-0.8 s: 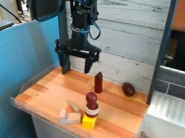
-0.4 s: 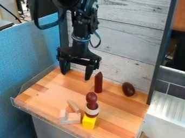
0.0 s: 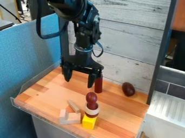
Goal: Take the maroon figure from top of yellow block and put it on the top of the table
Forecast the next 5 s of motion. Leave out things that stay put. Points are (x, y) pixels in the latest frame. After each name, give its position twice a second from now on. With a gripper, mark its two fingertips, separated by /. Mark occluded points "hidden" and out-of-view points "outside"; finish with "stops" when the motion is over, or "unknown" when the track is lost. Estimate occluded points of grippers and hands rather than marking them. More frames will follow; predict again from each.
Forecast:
maroon figure with cream ring: (92, 105) (92, 105) (92, 105) (92, 105) (92, 105) (92, 105) (94, 104) (91, 92) (87, 76) (84, 71) (78, 80)
black robot gripper: (68, 82)/(89, 88) (69, 86)/(91, 93) (71, 90)/(92, 98) (75, 91)/(95, 100) (78, 92)/(98, 101) (82, 95)/(101, 103) (86, 95)/(101, 102) (84, 84)/(98, 89) (80, 69)/(92, 72) (77, 65)/(88, 68) (72, 73)/(83, 77)

